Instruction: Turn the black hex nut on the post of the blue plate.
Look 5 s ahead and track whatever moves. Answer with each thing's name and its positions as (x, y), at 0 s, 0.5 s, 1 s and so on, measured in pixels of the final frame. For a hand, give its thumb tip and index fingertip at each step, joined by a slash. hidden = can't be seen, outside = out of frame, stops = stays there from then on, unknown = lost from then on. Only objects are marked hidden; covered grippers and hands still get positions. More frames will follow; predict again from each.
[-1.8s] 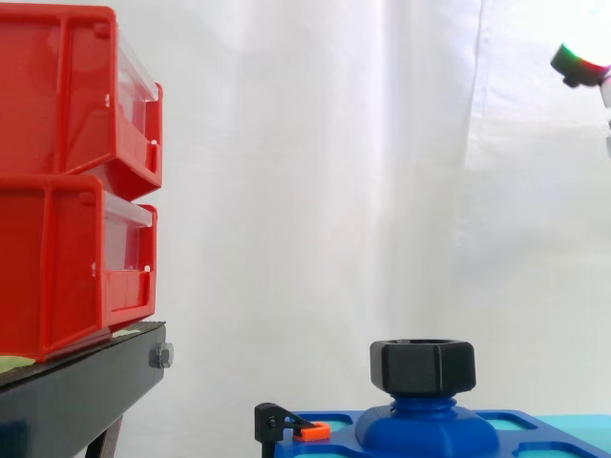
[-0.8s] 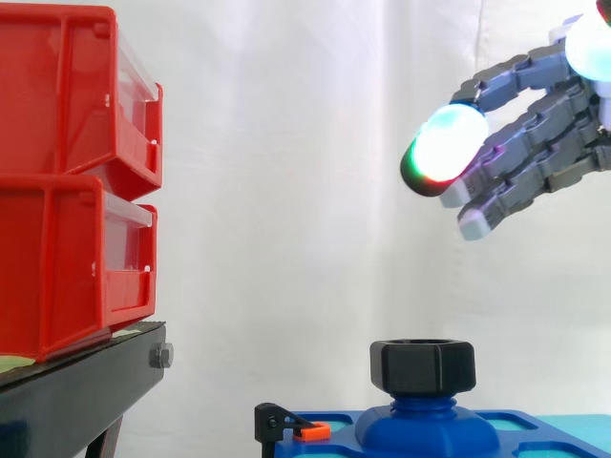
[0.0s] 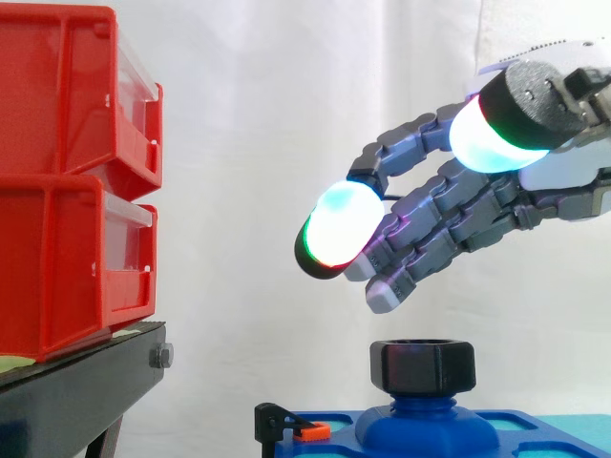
robot hand with glowing fingertips: (461, 140)/(324, 264) (437, 194)/(308, 307) (418, 243)/(298, 343) (421, 274)/(314, 355) (430, 291)/(337, 368) (434, 289)/(347, 364) (437, 287)/(356, 360) (427, 263)/(346, 336) (396, 232)/(310, 324) (385, 251)/(299, 369) (404, 277)/(322, 394)

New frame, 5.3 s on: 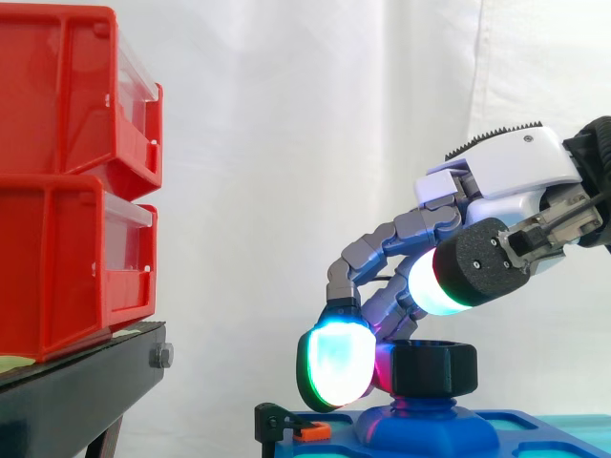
robot hand with glowing fingertips: (415, 290)/(339, 402) (425, 291)/(351, 392) (425, 283)/(350, 380) (408, 264)/(329, 367) (397, 252)/(316, 360) (412, 267)/(331, 380) (428, 284)/(346, 396) (439, 289)/(352, 394) (453, 295)/(375, 392) (433, 243)/(356, 339) (428, 248)/(347, 353)

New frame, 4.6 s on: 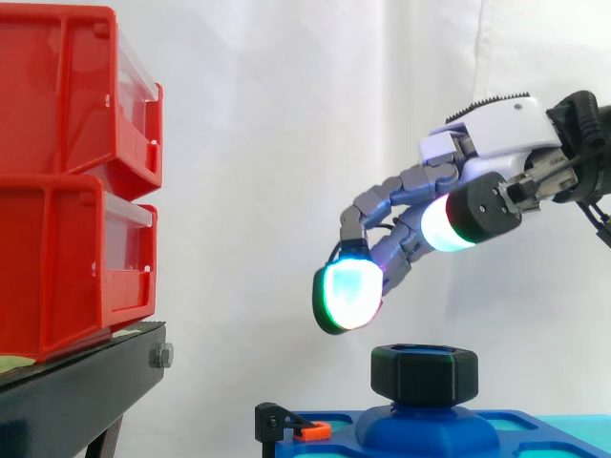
robot hand with glowing fingertips: (427, 230)/(350, 325) (429, 252)/(346, 359) (432, 271)/(346, 384) (439, 284)/(351, 391) (443, 293)/(363, 388) (426, 266)/(347, 356) (396, 247)/(311, 343) (405, 265)/(317, 365) (424, 291)/(333, 394) (423, 295)/(338, 394) (431, 304)/(348, 398)

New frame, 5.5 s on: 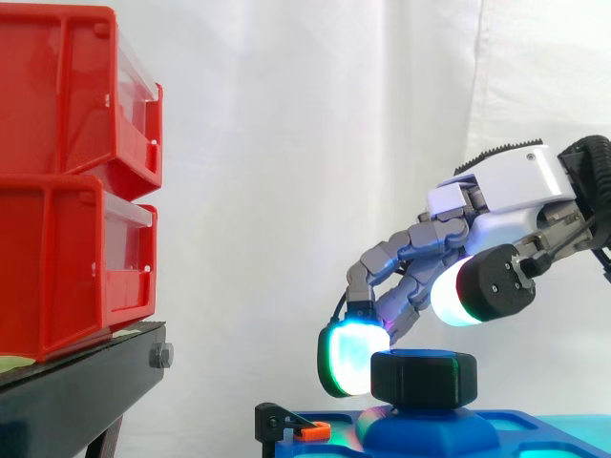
robot hand with glowing fingertips: (436, 301)/(357, 392) (416, 238)/(334, 333) (416, 247)/(327, 350) (422, 261)/(330, 369) (433, 287)/(343, 389) (440, 292)/(353, 389) (440, 294)/(353, 390) (438, 295)/(349, 392) (436, 297)/(346, 395) (438, 301)/(345, 399) (447, 310)/(359, 407)

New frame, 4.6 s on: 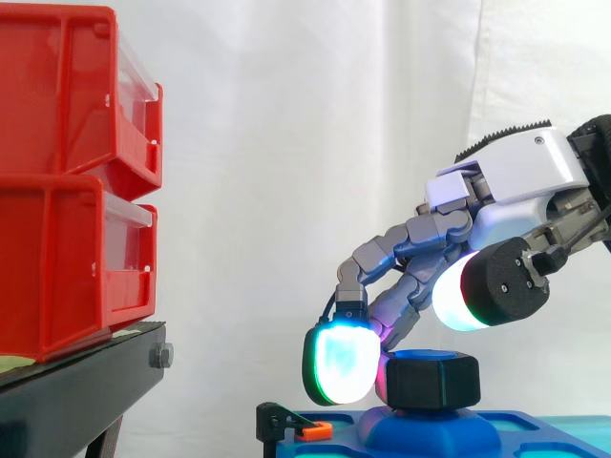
robot hand with glowing fingertips: (438, 302)/(345, 400) (449, 312)/(363, 409) (449, 290)/(372, 385) (430, 243)/(353, 338) (414, 237)/(330, 339) (409, 259)/(319, 370) (422, 282)/(331, 393) (432, 300)/(343, 410) (435, 296)/(347, 399) (441, 292)/(356, 390) (441, 273)/(360, 371)

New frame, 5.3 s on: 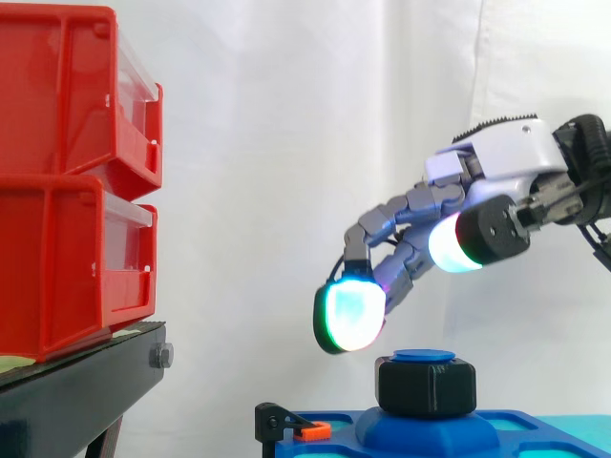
robot hand with glowing fingertips: (434, 249)/(352, 347) (422, 269)/(343, 370) (422, 285)/(342, 387) (431, 298)/(347, 402) (434, 299)/(349, 397) (448, 298)/(370, 388) (428, 245)/(347, 339) (414, 232)/(330, 340) (418, 254)/(331, 365) (426, 282)/(338, 393) (427, 306)/(339, 411)

